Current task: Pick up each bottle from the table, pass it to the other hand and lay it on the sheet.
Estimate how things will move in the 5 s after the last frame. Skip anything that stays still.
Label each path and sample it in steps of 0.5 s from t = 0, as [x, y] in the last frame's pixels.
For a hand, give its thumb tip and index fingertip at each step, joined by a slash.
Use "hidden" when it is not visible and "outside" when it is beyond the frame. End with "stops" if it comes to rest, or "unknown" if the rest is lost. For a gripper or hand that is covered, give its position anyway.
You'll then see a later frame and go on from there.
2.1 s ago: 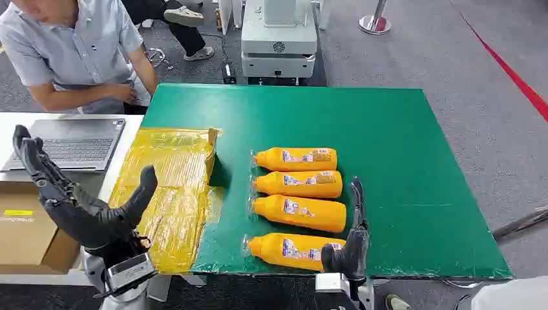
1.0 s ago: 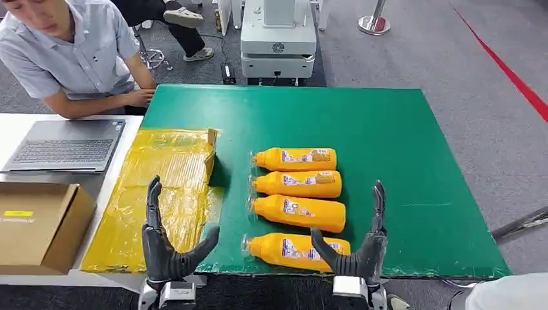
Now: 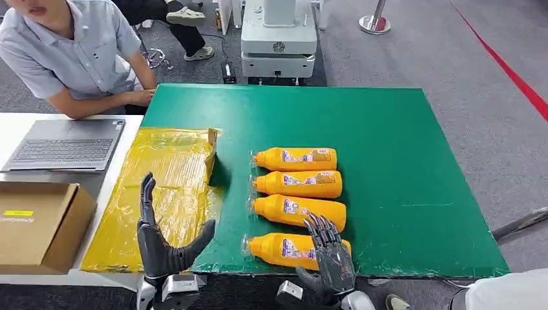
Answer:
orange juice bottle: [298, 251] [298, 251] [298, 251] [298, 251] [298, 249] [295, 257] [293, 253] [293, 248] [294, 245] [298, 230] [304, 221]
left robot hand: [211, 221]/[151, 173] [214, 221]/[154, 172] [216, 220]/[158, 172] [219, 220]/[162, 171] [223, 219]/[166, 169] [226, 219]/[171, 168] [224, 217]/[166, 167] [218, 215]/[157, 167] [213, 215]/[151, 169] [210, 222]/[160, 180] [228, 235]/[193, 187]
right robot hand: [298, 269]/[306, 219] [305, 271]/[311, 222] [313, 274]/[317, 225] [318, 276]/[322, 227] [317, 276]/[322, 228] [313, 276]/[318, 236] [311, 271]/[314, 236] [310, 269]/[315, 235] [309, 269]/[316, 233] [303, 259]/[318, 218] [301, 248]/[322, 209]

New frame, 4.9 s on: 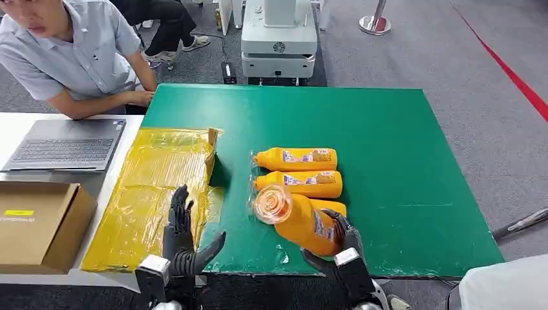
orange juice bottle: [304, 223] [303, 214] [288, 222] [285, 218] [281, 218] [280, 216] [273, 216] [262, 223] [264, 220] [272, 216] [272, 218]
left robot hand: [223, 232]/[185, 186] [246, 249]/[226, 192] [263, 246]/[240, 184] [271, 231]/[247, 171] [260, 239]/[235, 179] [268, 246]/[243, 187] [276, 250]/[252, 192] [275, 239]/[252, 179] [276, 239]/[252, 178] [278, 245]/[254, 188] [279, 245]/[256, 189]
right robot hand: [301, 249]/[322, 210] [297, 243]/[320, 206] [286, 251]/[303, 211] [283, 247]/[301, 209] [279, 247]/[296, 208] [280, 246]/[296, 207] [275, 248]/[289, 209] [264, 255]/[277, 216] [267, 255]/[280, 214] [273, 252]/[288, 208] [272, 255]/[289, 212]

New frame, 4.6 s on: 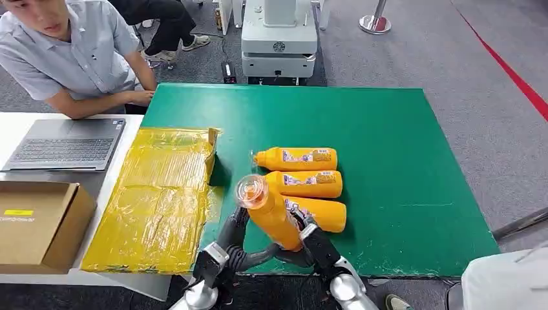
orange juice bottle: [273, 215] [272, 219] [272, 221] [274, 219] [275, 218] [277, 219] [270, 217] [239, 204] [199, 191] [179, 183] [182, 189]
left robot hand: [278, 247]/[254, 190] [279, 245]/[256, 189] [279, 242]/[257, 188] [278, 236]/[259, 188] [279, 233]/[261, 189] [279, 235]/[263, 192] [273, 235]/[256, 191] [245, 223]/[234, 181] [209, 214]/[209, 173] [195, 203]/[201, 167] [198, 207]/[205, 176]
right robot hand: [274, 252]/[289, 207] [272, 256]/[288, 213] [271, 257]/[289, 216] [271, 254]/[292, 216] [272, 252]/[293, 214] [274, 251]/[293, 205] [278, 247]/[299, 198] [289, 236]/[312, 195] [297, 232]/[309, 200] [303, 230]/[307, 200] [289, 235]/[307, 201]

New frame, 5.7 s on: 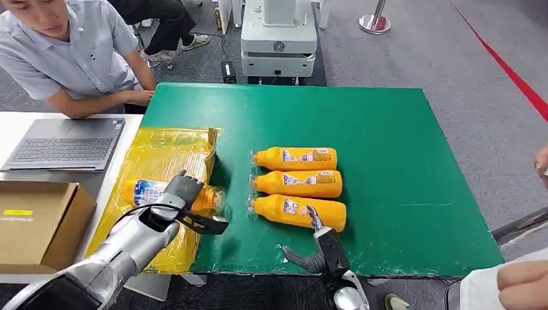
orange juice bottle: [170, 195] [171, 191] [173, 190] [175, 188] [177, 186] [173, 165] [169, 144] [168, 132] [172, 131] stops
round black and white spool: hidden hidden hidden hidden [540, 136] [509, 139] [477, 143] [464, 148] [478, 157] [467, 147] [454, 145]
left robot hand: [190, 212]/[203, 182] [193, 211]/[206, 181] [204, 218]/[214, 186] [211, 223]/[223, 178] [225, 243]/[235, 193] [240, 242]/[247, 190] [255, 241]/[260, 187] [265, 241]/[269, 186] [266, 244]/[272, 190] [269, 245]/[276, 191] [272, 243]/[279, 189]
right robot hand: [283, 247]/[308, 206] [283, 248]/[308, 206] [288, 247]/[313, 203] [289, 251]/[317, 206] [317, 247]/[323, 203] [321, 241]/[334, 196] [326, 236]/[345, 190] [325, 235]/[344, 188] [317, 242]/[328, 195] [319, 238]/[327, 192] [326, 228]/[335, 182]
human hand (seated person) on the left: [152, 92]/[155, 98] [152, 92]/[155, 98] [152, 92]/[155, 98] [152, 92]/[155, 98] [152, 92]/[155, 98] [147, 101]/[147, 109] [143, 111]/[139, 119] [138, 109]/[135, 117] [135, 89]/[136, 98] [139, 85]/[143, 95] [143, 88]/[147, 98]
human hand (bystander) on the right: [545, 182]/[537, 166] [546, 179]/[540, 166] [547, 177]/[542, 166] outside [545, 144]/[525, 123] [510, 148]/[490, 130] [475, 152]/[454, 136] [461, 158]/[438, 144] [475, 167]/[451, 154] [463, 157]/[440, 143] [448, 154]/[428, 141]

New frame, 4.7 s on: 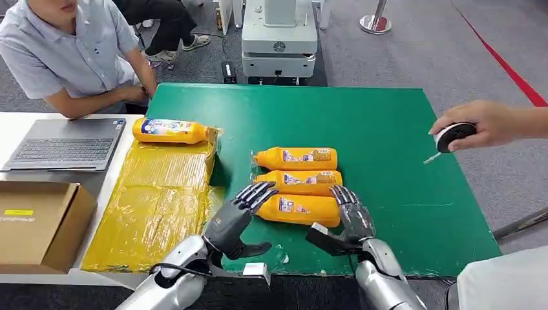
round black and white spool: [456, 138] [453, 149] [453, 153] [452, 155] [461, 158] [473, 159] [458, 153] [449, 157] stops
right robot hand: [323, 234]/[331, 188] [328, 224]/[338, 179] [324, 228]/[334, 185] [323, 228]/[333, 186] [320, 228]/[329, 187] [313, 230]/[319, 188] [312, 233]/[314, 183] [325, 241]/[328, 197] stops
human hand (bystander) on the right: [450, 147]/[430, 133] [447, 159]/[427, 146] [448, 162]/[428, 152] [446, 163]/[428, 155] [458, 166]/[436, 161] [475, 164]/[447, 165] [456, 159]/[434, 157] [445, 166]/[427, 160] stops

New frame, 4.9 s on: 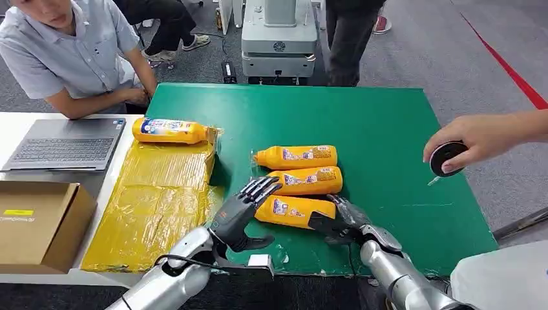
round black and white spool: [449, 159] [444, 160] [436, 162] [429, 169] [425, 179] [420, 188] [417, 191] [413, 195] [410, 197] [408, 197] [415, 187]
right robot hand: [325, 240]/[327, 195] [323, 239]/[325, 194] [320, 237]/[323, 193] [319, 230]/[325, 188] [318, 233]/[321, 190] [317, 235]/[319, 192] [312, 234]/[314, 191] [307, 233]/[310, 191] [306, 233]/[308, 191] [310, 232]/[311, 194] [311, 231]/[311, 195]
human hand (bystander) on the right: [444, 169]/[425, 161] [439, 170]/[420, 163] [430, 171]/[412, 165] [424, 179]/[407, 172] [420, 189]/[402, 182] [418, 200]/[398, 189] [414, 203]/[394, 195] [410, 207]/[390, 200] [407, 210]/[388, 202] [404, 209]/[387, 198] [413, 197]/[394, 191]

